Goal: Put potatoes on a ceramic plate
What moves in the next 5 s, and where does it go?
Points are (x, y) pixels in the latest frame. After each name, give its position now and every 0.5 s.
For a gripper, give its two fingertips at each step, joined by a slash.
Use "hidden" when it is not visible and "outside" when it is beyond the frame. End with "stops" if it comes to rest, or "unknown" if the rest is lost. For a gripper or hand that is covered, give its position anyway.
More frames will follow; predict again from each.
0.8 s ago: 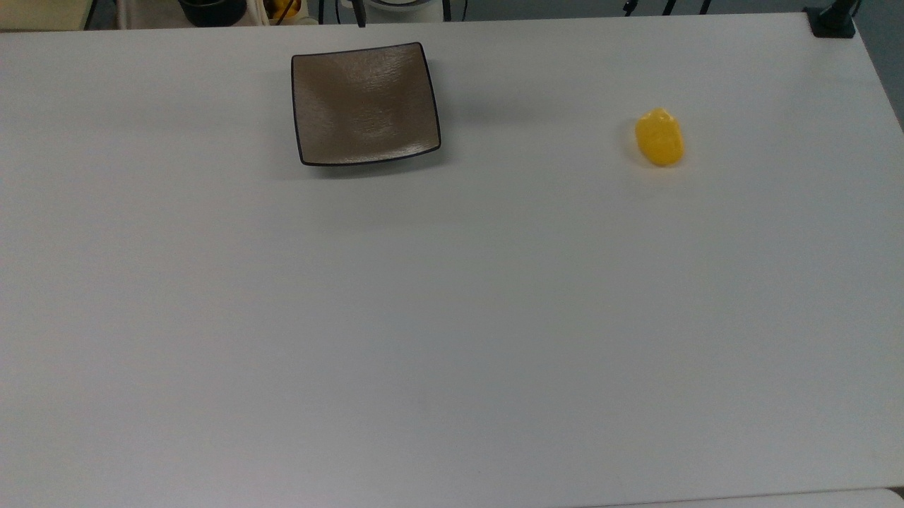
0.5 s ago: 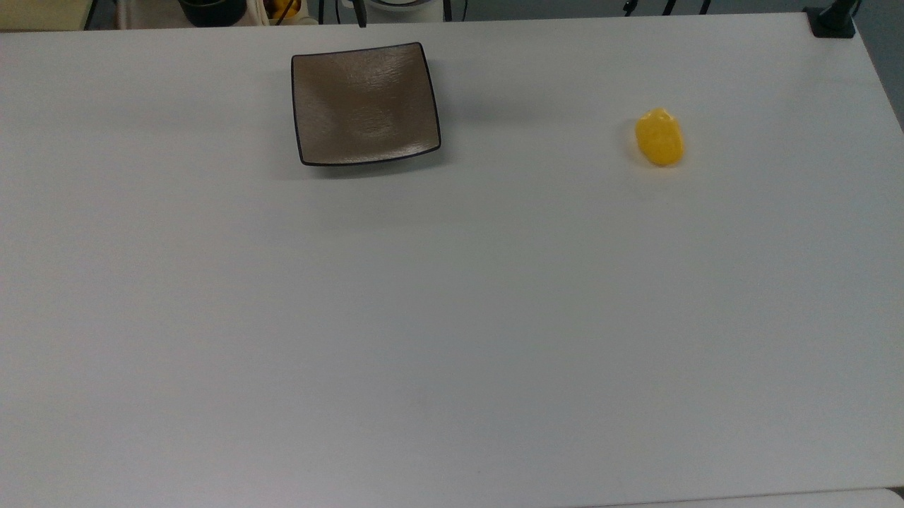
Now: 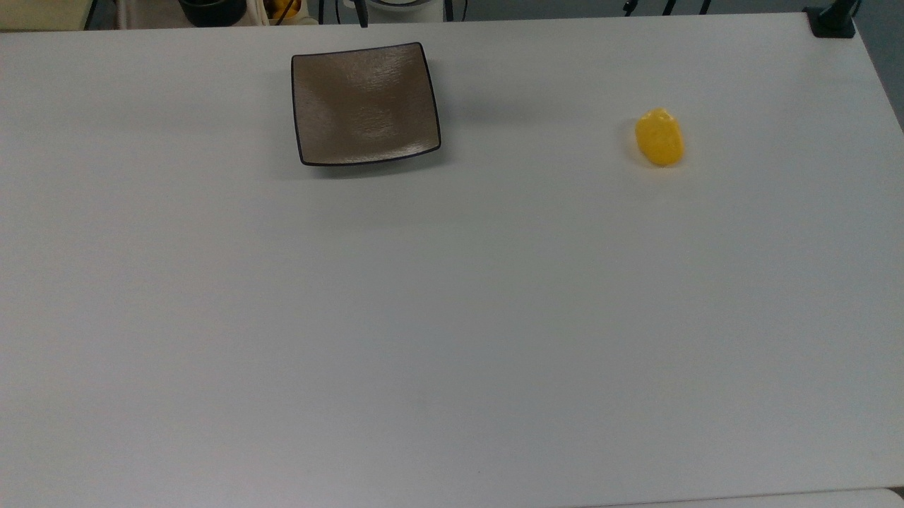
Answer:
gripper: (369, 20)/(446, 15) (376, 21)/(454, 15) (454, 7)/outside outside (648, 13)/(718, 1) (664, 56)/(727, 45) (637, 100)/(692, 91) (639, 132)/(691, 121) (641, 141)/(691, 128) (639, 149)/(674, 140) (640, 150)/(672, 141)

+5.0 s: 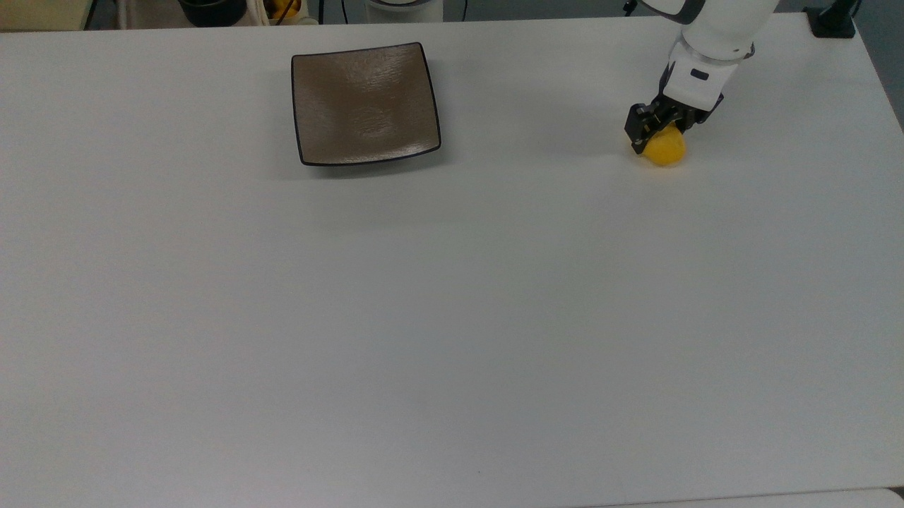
yellow potato: (662, 137) (671, 96) (580, 48) (486, 6) (372, 10) (361, 47) (364, 80) (373, 101) stops
gripper: (641, 150)/(672, 141) (644, 111)/(680, 104) (574, 32)/(621, 30) (458, 6)/(509, 9) (346, 9)/(395, 11) (325, 42)/(369, 42) (344, 84)/(383, 83) (357, 111)/(394, 109) (349, 111)/(401, 110) (342, 88)/(404, 92) outside

